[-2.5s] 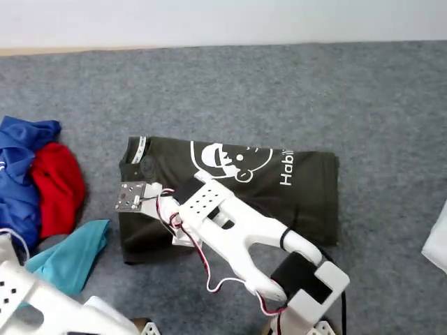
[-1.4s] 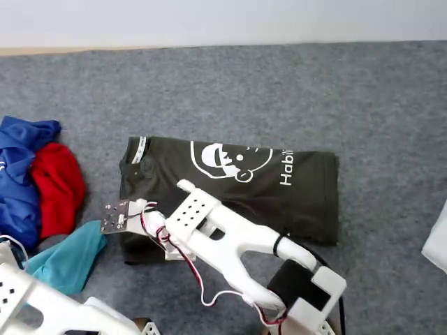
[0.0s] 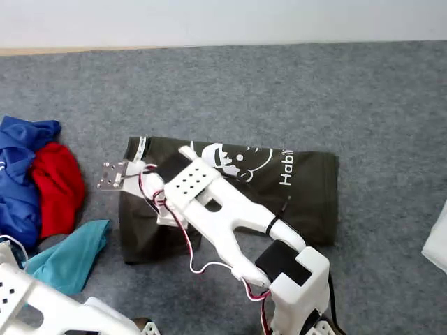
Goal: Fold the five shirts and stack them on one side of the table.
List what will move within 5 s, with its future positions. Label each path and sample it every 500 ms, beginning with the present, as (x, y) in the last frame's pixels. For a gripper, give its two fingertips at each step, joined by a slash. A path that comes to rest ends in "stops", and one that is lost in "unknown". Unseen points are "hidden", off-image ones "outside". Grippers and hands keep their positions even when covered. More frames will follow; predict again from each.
left gripper: (7, 267)/(14, 266) (7, 267)/(14, 266) (7, 267)/(14, 266) (7, 267)/(14, 266) (7, 267)/(14, 266) (7, 267)/(14, 266) (7, 267)/(14, 266) (7, 267)/(14, 266) (10, 262)/(17, 261) (11, 260)/(18, 258) (12, 259)/(19, 258)
right gripper: (172, 216)/(175, 211) (181, 202)/(184, 199) (196, 188)/(200, 185) (194, 197)/(200, 189) (184, 223)/(190, 214) (173, 212)/(178, 206) (178, 166)/(183, 161) (187, 176)/(194, 168) (184, 195)/(191, 187) (191, 207)/(197, 198) (197, 215)/(203, 205)

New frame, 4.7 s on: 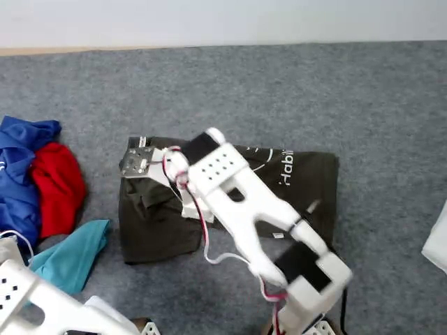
right gripper: (197, 211)/(203, 201) (197, 217)/(202, 207) (194, 220)/(197, 213) (193, 210)/(196, 205) (203, 187)/(206, 183) (211, 168)/(216, 164) (199, 171)/(205, 166) (181, 194)/(186, 187) (178, 176)/(182, 171) (183, 169)/(188, 164) (170, 179)/(175, 171)

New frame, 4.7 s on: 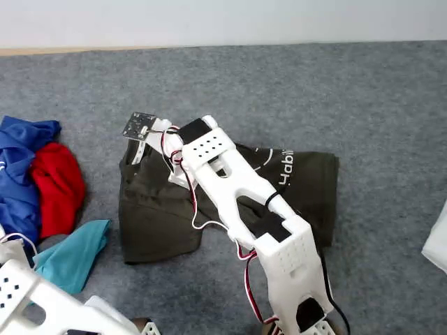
right gripper: (184, 177)/(190, 170) (160, 179)/(166, 171) (142, 192)/(145, 186) (126, 201)/(129, 195) (116, 206)/(119, 200) (129, 197)/(134, 187) (163, 186)/(170, 176) (212, 202)/(220, 194) (260, 209)/(271, 203) (300, 211)/(312, 209) (317, 215)/(332, 217)

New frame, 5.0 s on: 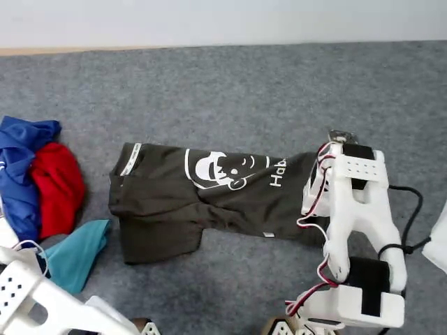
right gripper: (317, 215)/(332, 217) (315, 218)/(330, 221) (316, 218)/(329, 220) (318, 217)/(329, 219) (323, 216)/(334, 218) (313, 218)/(327, 219) (318, 223)/(331, 225) (322, 224)/(329, 225) (325, 224)/(330, 225) (346, 215)/(351, 217) (344, 214)/(355, 218)

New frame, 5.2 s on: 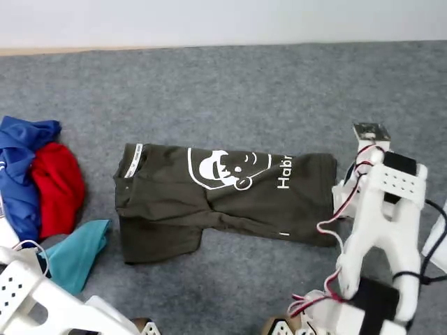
left gripper: (22, 260)/(29, 258) (22, 260)/(29, 258) (17, 255)/(24, 254) (22, 251)/(29, 249) (27, 246)/(34, 244) (28, 241)/(35, 240) (18, 253)/(25, 252) (4, 276)/(11, 275) (3, 281)/(10, 279) stops
right gripper: (346, 207)/(358, 211) (295, 190)/(307, 187) (251, 199)/(263, 193) (246, 199)/(255, 194) (240, 198)/(246, 194) (236, 190)/(242, 186) (224, 190)/(232, 183) (205, 223)/(213, 212) (194, 254)/(201, 240) (183, 260)/(187, 250) (180, 247)/(183, 242)

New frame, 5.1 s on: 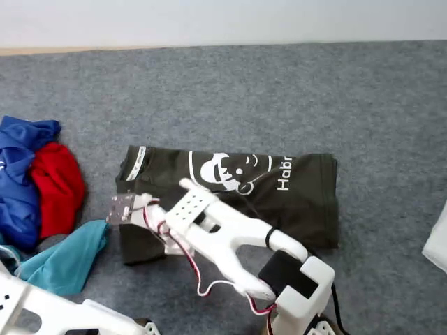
right gripper: (180, 245)/(182, 240) (184, 211)/(187, 207) (185, 189)/(188, 185) (181, 183)/(185, 178) (169, 199)/(174, 194) (158, 215)/(163, 209) (144, 217)/(149, 210) (151, 182)/(155, 176) (148, 176)/(154, 169) (135, 188)/(140, 180) (131, 198)/(136, 189)

